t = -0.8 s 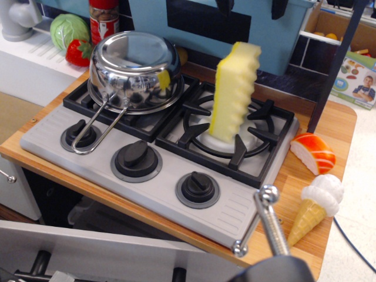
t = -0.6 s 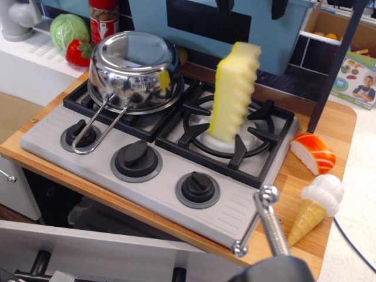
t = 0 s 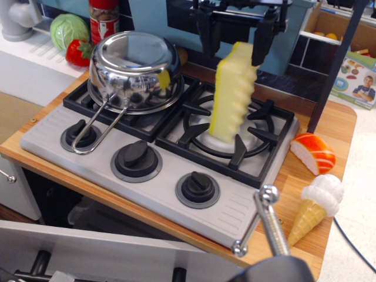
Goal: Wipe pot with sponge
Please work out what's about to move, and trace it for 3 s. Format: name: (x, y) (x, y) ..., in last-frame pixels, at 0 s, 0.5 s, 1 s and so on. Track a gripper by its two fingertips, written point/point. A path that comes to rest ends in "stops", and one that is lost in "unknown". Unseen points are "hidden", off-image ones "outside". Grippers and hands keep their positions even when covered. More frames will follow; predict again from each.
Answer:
yellow sponge: (233, 93) (233, 93) (229, 96) (185, 13) (151, 11) (116, 10) (96, 9)
steel pot: (134, 76) (134, 76) (134, 76) (133, 76) (129, 74) (126, 73) (123, 72)
black robot gripper: (210, 56)/(256, 65) (212, 68)/(254, 77) (215, 78)/(243, 86) outside outside outside outside

